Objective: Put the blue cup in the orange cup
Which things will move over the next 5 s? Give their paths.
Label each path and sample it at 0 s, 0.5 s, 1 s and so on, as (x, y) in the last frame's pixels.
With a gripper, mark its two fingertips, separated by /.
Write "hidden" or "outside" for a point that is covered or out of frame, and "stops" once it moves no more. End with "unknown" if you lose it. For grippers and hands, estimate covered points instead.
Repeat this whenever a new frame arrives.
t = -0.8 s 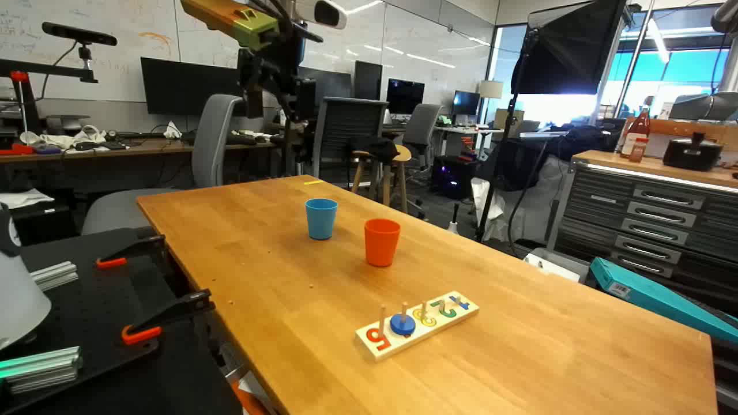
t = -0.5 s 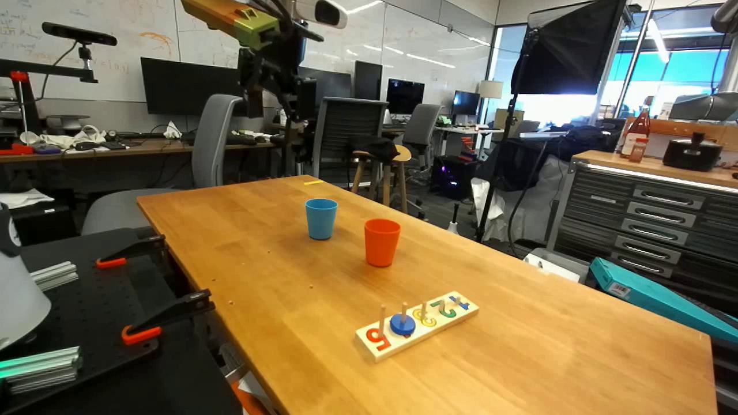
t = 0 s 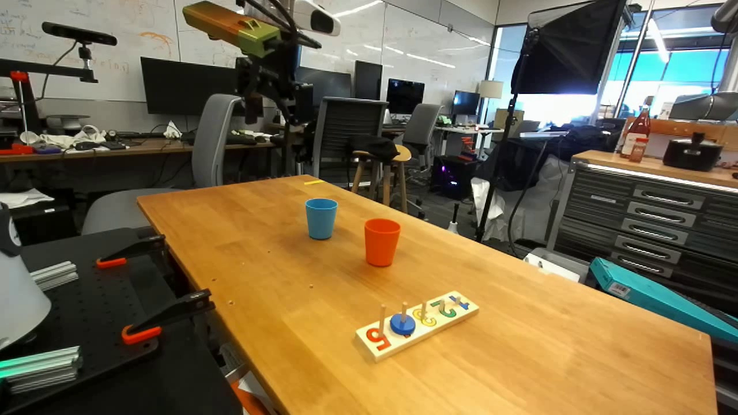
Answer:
blue cup: (321, 219) (321, 219) (321, 219) (321, 219) (321, 219) (328, 216) (347, 201) (379, 187) (393, 186) (393, 194) (386, 209)
gripper: (288, 145)/(252, 126) (284, 155)/(249, 145) (304, 180)/(271, 172) (314, 200)/(283, 194) (312, 211)/(300, 209) (316, 212)/(314, 211) (333, 197)/(331, 197) (368, 185)/(365, 185) (390, 174)/(388, 174) (379, 191)/(377, 191) (375, 202)/(368, 202)

